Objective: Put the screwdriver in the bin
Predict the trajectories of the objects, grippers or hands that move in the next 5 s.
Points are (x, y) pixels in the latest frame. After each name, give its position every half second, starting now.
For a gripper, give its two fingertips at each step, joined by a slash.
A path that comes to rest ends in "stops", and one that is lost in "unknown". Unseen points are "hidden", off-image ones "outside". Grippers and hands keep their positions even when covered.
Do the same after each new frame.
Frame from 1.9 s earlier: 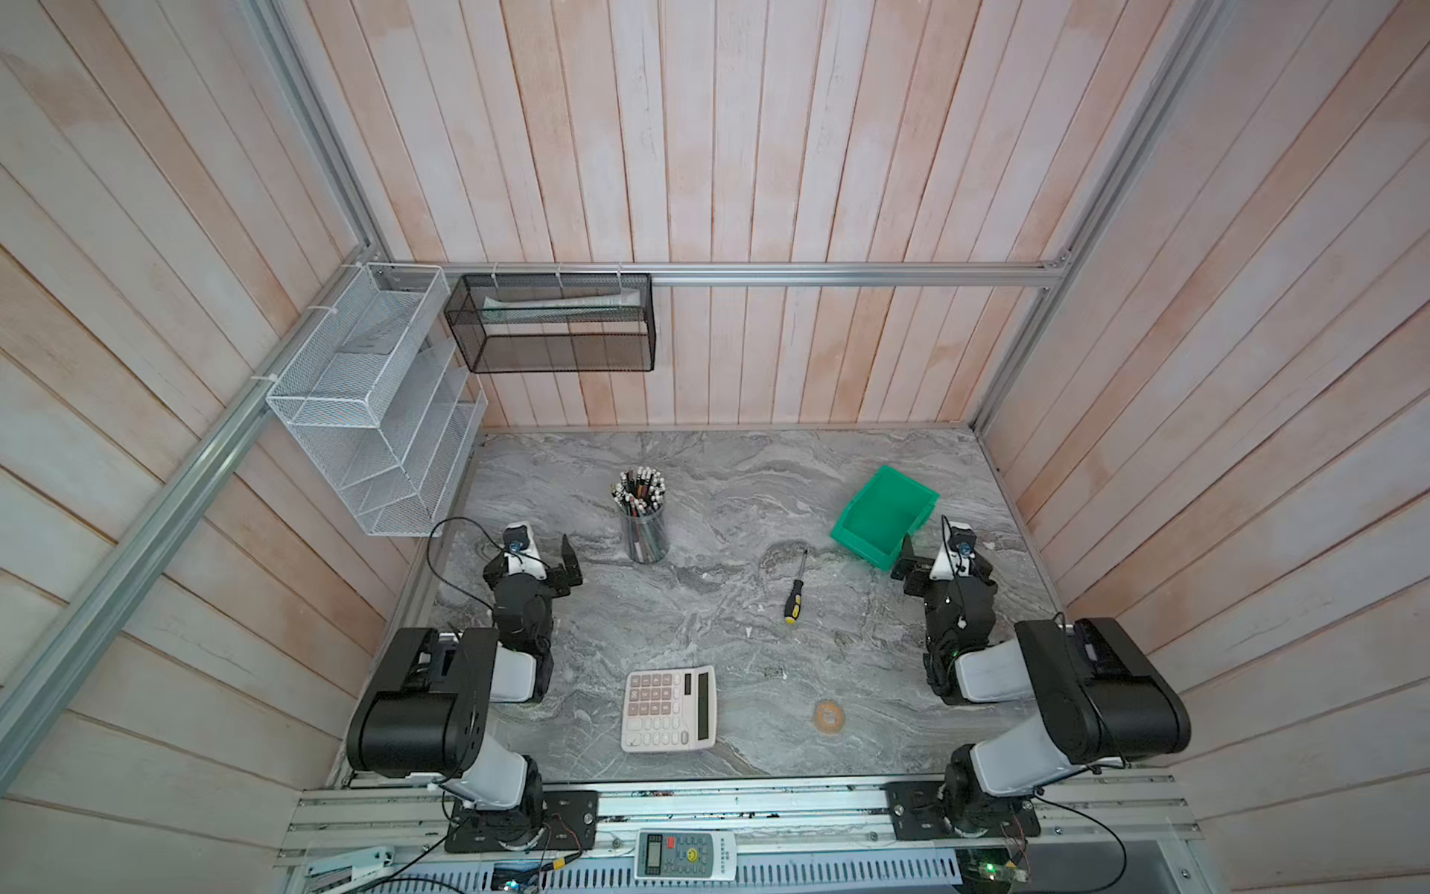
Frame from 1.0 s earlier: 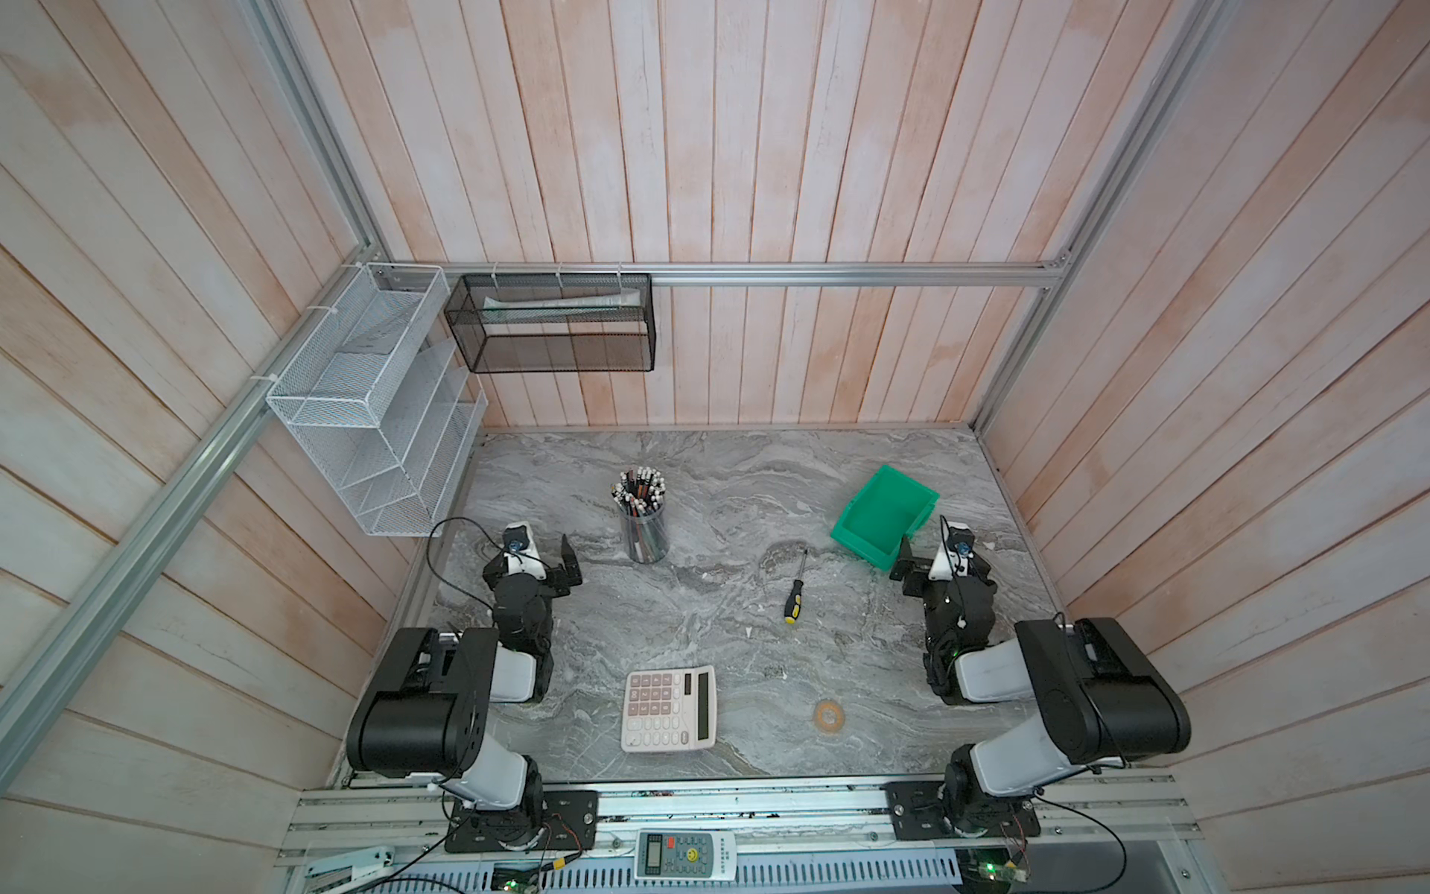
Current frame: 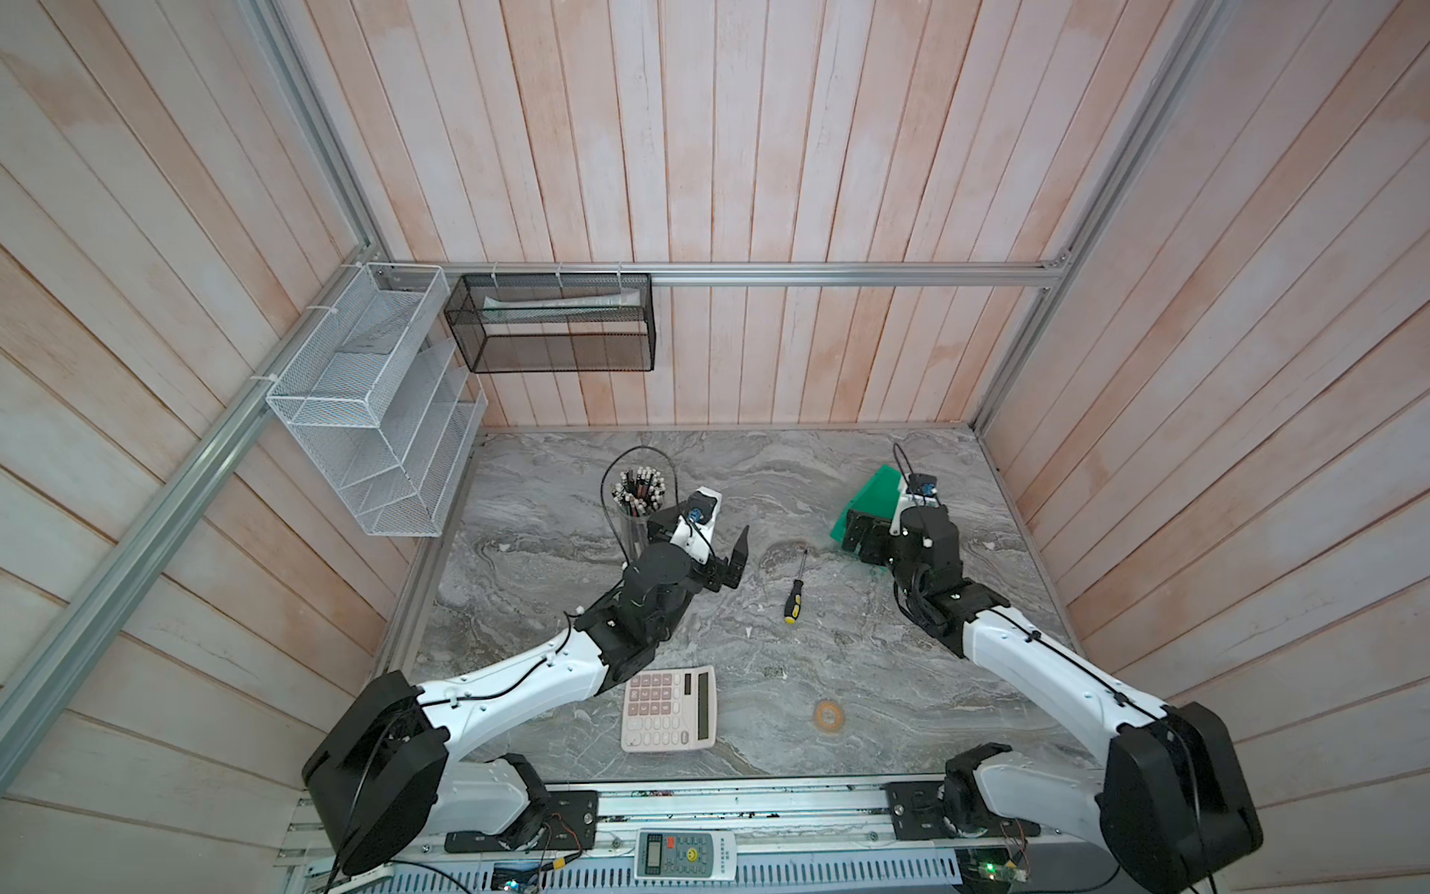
black and yellow screwdriver: (796, 592) hidden hidden hidden hidden hidden hidden (796, 492) (796, 503) (788, 505) (785, 507)
green plastic bin: (885, 516) (885, 516) (885, 516) (885, 516) (885, 516) (885, 516) (827, 511) (789, 507) stops
left gripper: (690, 507)/(746, 525) (659, 579)/(713, 586) (655, 592)/(708, 601) (675, 579)/(726, 588) (693, 577)/(745, 590) (699, 582)/(748, 597) (694, 578)/(745, 591) (692, 573)/(743, 584) (704, 534)/(755, 554) (714, 527)/(757, 559) (719, 543)/(759, 577)
right gripper: (849, 512)/(898, 516) (773, 599)/(804, 597) (777, 606)/(800, 603) (791, 579)/(807, 574) (858, 517)/(870, 513) (870, 514)/(881, 510) (817, 519)/(828, 514) (788, 512)/(799, 509) (790, 514)/(803, 510) (779, 516)/(794, 512) (776, 514)/(791, 504)

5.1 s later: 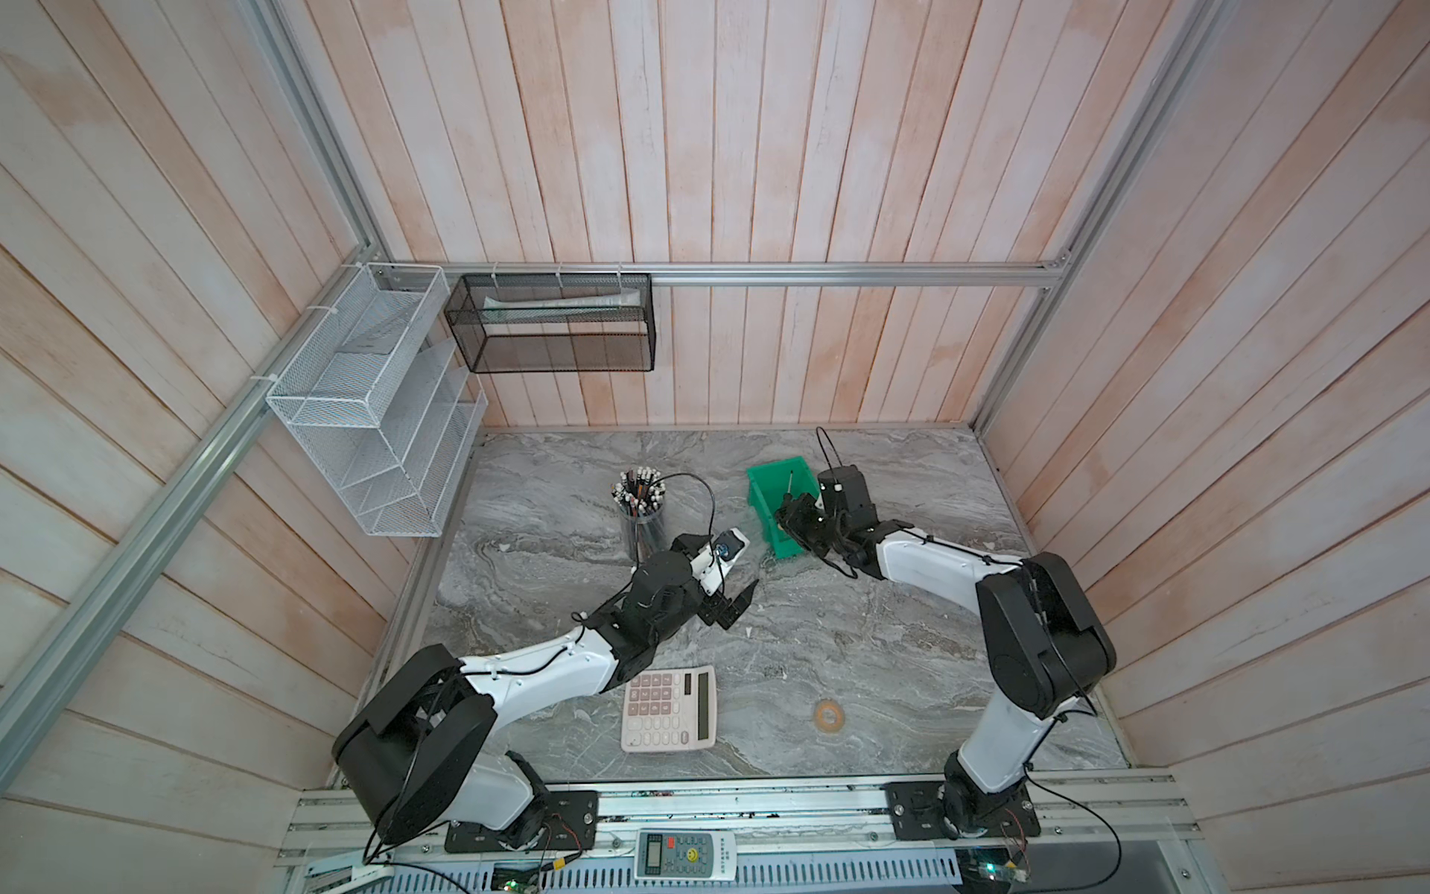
left gripper: (719, 545)/(760, 579) (715, 541)/(755, 574) (715, 541)/(755, 574) (715, 540)/(755, 574) (713, 538)/(754, 571) (675, 527)/(725, 551) (570, 530)/(632, 526) (458, 597)/(516, 561) (466, 576)/(521, 543) (493, 542)/(553, 523) (503, 548)/(563, 539)
right gripper: (775, 514)/(791, 503) (783, 514)/(799, 498) (776, 511)/(795, 497) (768, 503)/(794, 484) (781, 469)/(813, 455) (845, 470)/(883, 466) (911, 533)/(967, 545) (907, 557)/(972, 570) (912, 558)/(979, 570) (915, 558)/(983, 573) (943, 565)/(1014, 597)

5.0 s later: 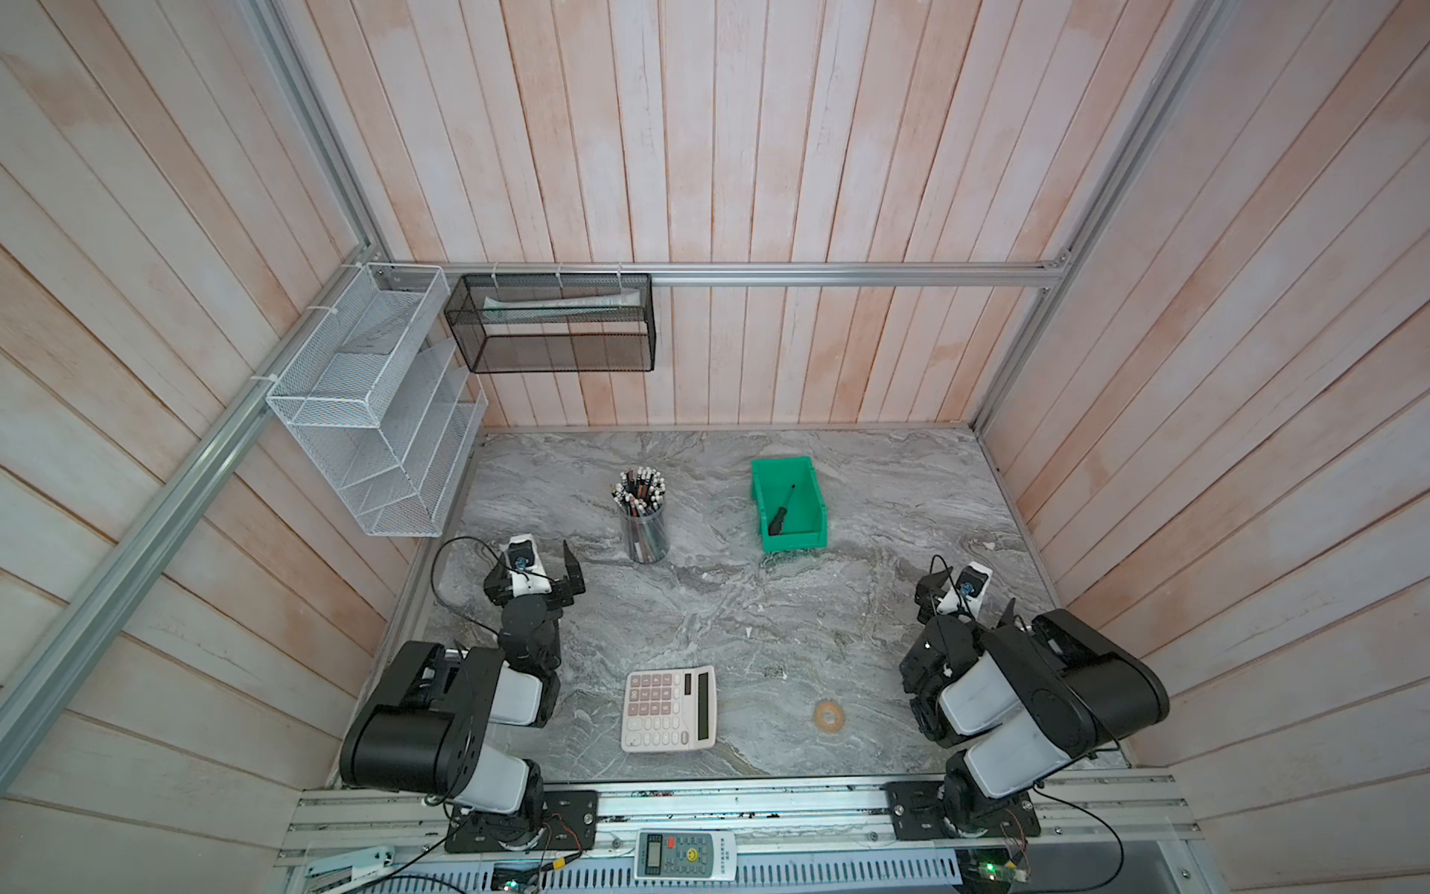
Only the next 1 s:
right gripper: (943, 565)/(1014, 597) (933, 543)/(997, 564) (924, 530)/(986, 543)

